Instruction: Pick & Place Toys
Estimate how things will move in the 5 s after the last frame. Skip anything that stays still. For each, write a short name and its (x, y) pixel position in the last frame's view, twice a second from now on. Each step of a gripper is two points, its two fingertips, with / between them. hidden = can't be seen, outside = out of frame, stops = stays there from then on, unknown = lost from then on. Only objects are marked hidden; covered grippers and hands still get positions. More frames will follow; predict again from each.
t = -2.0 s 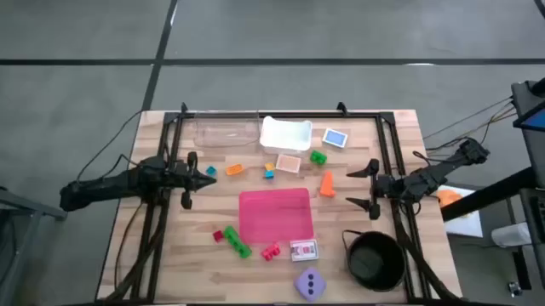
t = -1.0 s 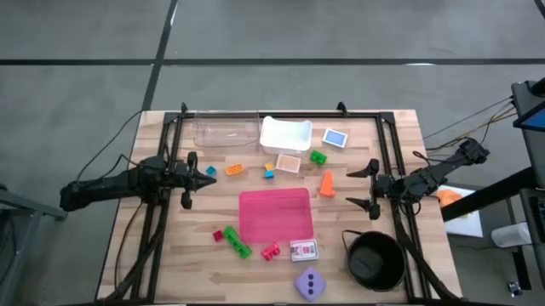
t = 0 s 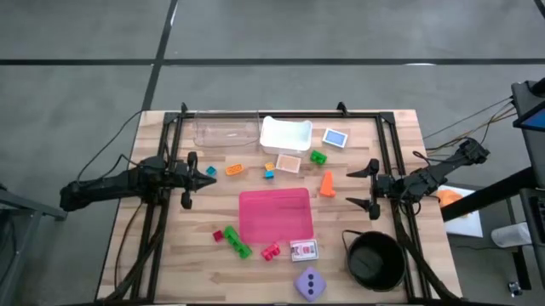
robot's left gripper: (216, 181)/(216, 181) (216, 181)/(216, 181) (216, 181)/(216, 181) (216, 178)/(216, 178) (216, 174)/(216, 174) (216, 174)/(216, 174) (217, 172)/(217, 172) (215, 161)/(218, 171) (215, 158)/(220, 171) (221, 158)/(225, 172) (230, 177)/(230, 192)
robot's right gripper: (345, 198)/(346, 177) (345, 198)/(346, 176) (345, 199)/(346, 176) (346, 196)/(347, 173) (347, 190)/(349, 168) (347, 184)/(351, 163) (347, 187)/(349, 166) (335, 187)/(340, 166) (315, 181)/(322, 161) (293, 193)/(295, 170) (287, 206)/(284, 183)

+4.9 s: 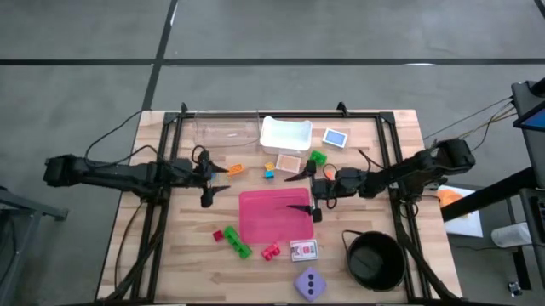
light orange toy brick: (234, 169) (234, 169) (234, 169) (234, 169) (234, 169) (234, 169) (235, 169) (237, 169) (235, 165) (233, 162) (228, 155)
robot's left gripper: (229, 172)/(230, 187) (229, 194)/(227, 210) (220, 174)/(225, 188) (225, 167)/(231, 179) (227, 162)/(233, 174) (231, 163)/(236, 175) (232, 161)/(237, 174) (234, 163)/(239, 173) (233, 164)/(236, 171) (233, 160)/(236, 167) (236, 155)/(239, 161)
robot's right gripper: (286, 205)/(284, 182) (307, 205)/(304, 180) (312, 203)/(310, 179) (307, 205)/(304, 180) stops

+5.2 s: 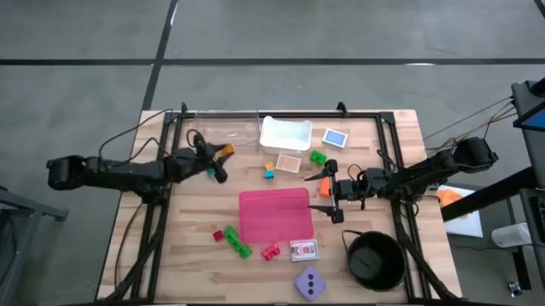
light orange toy brick: (225, 151) (216, 132) (217, 134) (221, 136) (222, 136) (222, 136) (222, 136) (222, 136) (223, 136) stops
robot's left gripper: (229, 145)/(233, 151) (218, 128)/(223, 133) (218, 131)/(225, 137) (221, 130)/(229, 139) (220, 147)/(226, 159) (211, 157)/(218, 166) (212, 164)/(219, 173) (207, 165)/(215, 173) (206, 167)/(213, 176) (208, 169)/(212, 174) (224, 168)/(227, 173)

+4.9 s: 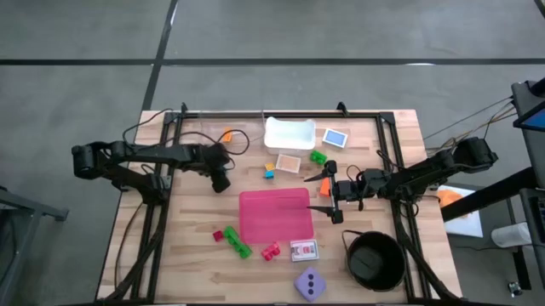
small blue toy block: hidden (232, 168) (247, 167) (242, 143) (230, 128) (227, 128) hidden hidden (218, 145) stops
robot's left gripper: (221, 169)/(224, 175) (227, 168)/(229, 174) (247, 166)/(248, 172) (242, 141)/(244, 148) (229, 128)/(233, 133) (225, 127)/(232, 133) (226, 128)/(232, 134) (235, 136)/(238, 143) (235, 169)/(235, 176) (232, 188)/(231, 204) (231, 185)/(232, 201)
robot's right gripper: (306, 206)/(303, 182) (306, 206)/(303, 182) (306, 206)/(303, 182) (306, 206)/(303, 182) (306, 205)/(303, 181) (306, 205)/(303, 181) (306, 205)/(303, 181) (305, 205)/(303, 181) (305, 205)/(303, 180) (305, 205)/(303, 181) (297, 197)/(299, 174)

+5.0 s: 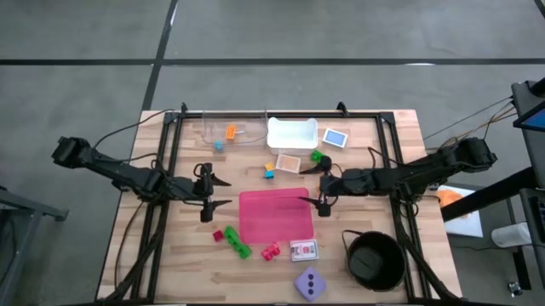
large dark orange toy block: (327, 184) (327, 184) (327, 184) (327, 184) (327, 184) (327, 185) (330, 186) (334, 186) (330, 180) (296, 163) (262, 170)
robot's left gripper: (231, 185)/(232, 200) (230, 180)/(232, 195) (230, 180)/(232, 195) (228, 171)/(232, 185) stops
robot's right gripper: (297, 197)/(299, 174) (302, 184)/(306, 164) (312, 181)/(317, 163) (316, 184)/(329, 171) (321, 181)/(336, 171) (320, 184)/(334, 174) (321, 189)/(334, 179) (324, 186)/(328, 181) (320, 178)/(323, 173) (289, 169)/(291, 162) (256, 172)/(257, 165)

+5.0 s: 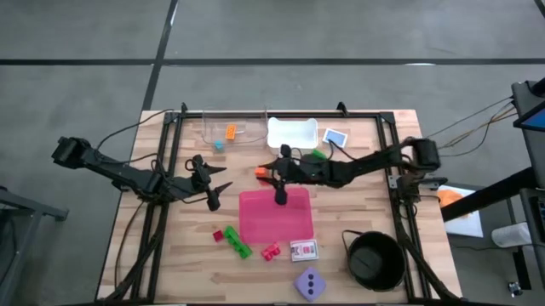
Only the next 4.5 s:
large dark orange toy block: (263, 173) (253, 141) (244, 115) (244, 119) (244, 132) stops
robot's right gripper: (257, 174)/(258, 167) (247, 139)/(249, 133) (240, 119)/(243, 114) (235, 124)/(240, 115) (231, 119)/(236, 108) (213, 117)/(217, 103) (228, 138)/(228, 123) (255, 158)/(255, 142) (281, 168)/(282, 152) (285, 170)/(287, 155)

